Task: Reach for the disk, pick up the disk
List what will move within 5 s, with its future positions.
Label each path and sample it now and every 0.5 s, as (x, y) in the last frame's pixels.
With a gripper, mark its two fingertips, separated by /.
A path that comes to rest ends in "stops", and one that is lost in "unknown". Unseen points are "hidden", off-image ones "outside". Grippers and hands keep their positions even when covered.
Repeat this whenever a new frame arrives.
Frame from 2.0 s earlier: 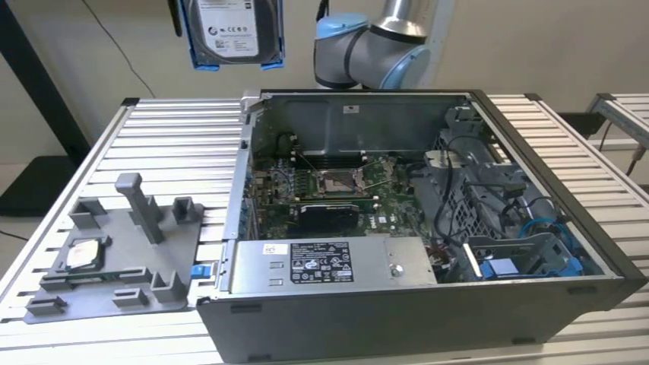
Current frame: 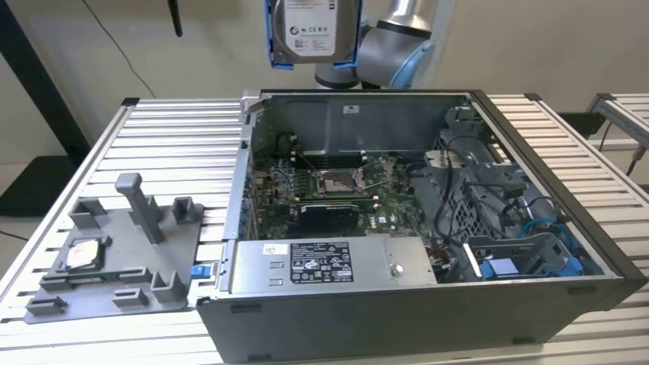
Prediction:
hard disk in blue caddy: (313, 15) (327, 15) (341, 14) (350, 14) (358, 14) (361, 14) (365, 14) (368, 14) (380, 14) (396, 14) (411, 14)

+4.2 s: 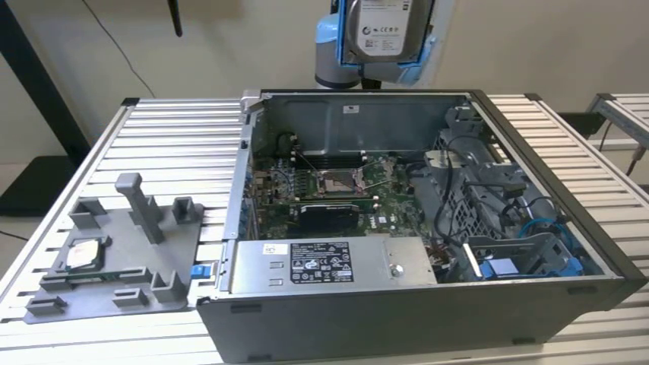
hard disk in blue caddy: (387, 14) (402, 14) (415, 14) (427, 14) (439, 14) (446, 14) (452, 14) (453, 14) stops

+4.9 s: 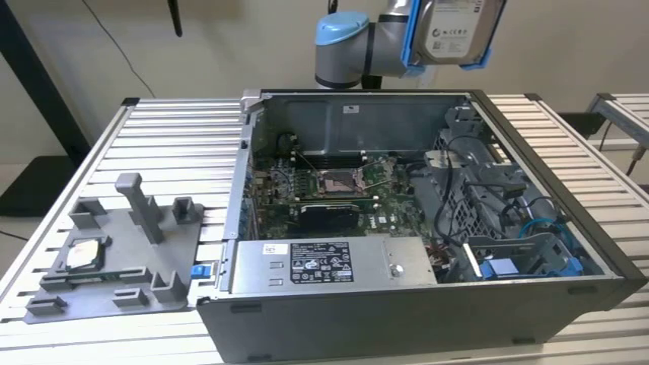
hard disk in blue caddy: (457, 15) (459, 16) (461, 17) (462, 18) (463, 19) (464, 20) (468, 21) (473, 23) (478, 26) (483, 28) (492, 33)
black robot gripper: outside outside outside outside outside (451, 2)/(447, 0) (454, 3)/(449, 0) (457, 5)/(451, 1) (461, 8)/(455, 2) (467, 11)/(460, 4) (475, 17)/(467, 8)

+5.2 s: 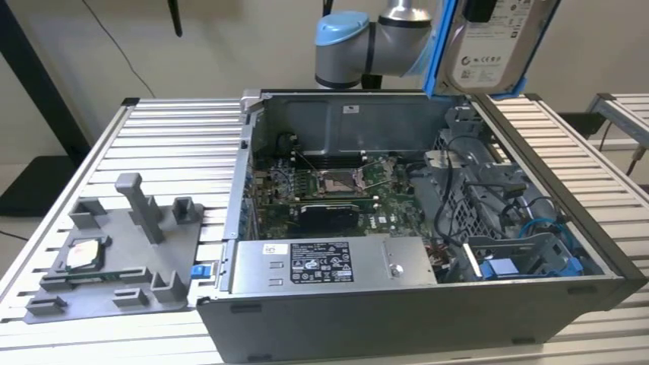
hard disk in blue caddy: (496, 34) (504, 41) (512, 48) (520, 55) (527, 65) (535, 75) (543, 87) (551, 100) (557, 113) (560, 126) (563, 140)
black robot gripper: (478, 19)/(469, 10) (485, 28)/(476, 18) (492, 36)/(482, 25) (499, 45)/(489, 33) (505, 55)/(495, 42) (512, 66)/(501, 52) (521, 80)/(509, 65) (530, 95)/(518, 79) (538, 109)/(525, 92) (543, 124)/(529, 106) (546, 140)/(533, 122)

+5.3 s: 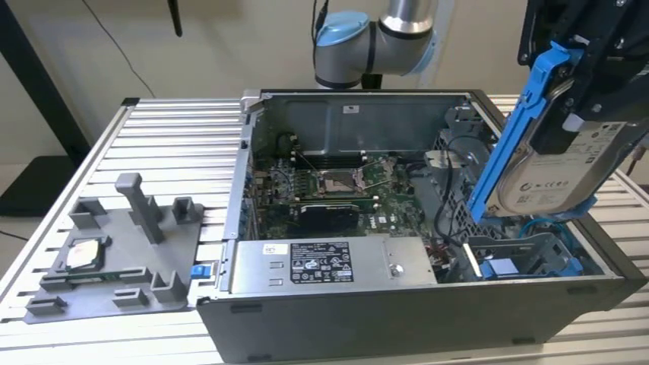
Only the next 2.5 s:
hard disk in blue caddy: (564, 148) (565, 155) (565, 163) (566, 169) (572, 174) (580, 177)
black robot gripper: (549, 150)/(535, 131) (550, 159)/(537, 139) (552, 167)/(539, 148) (554, 174)/(540, 155) (561, 179)/(547, 160) (569, 184)/(555, 164)

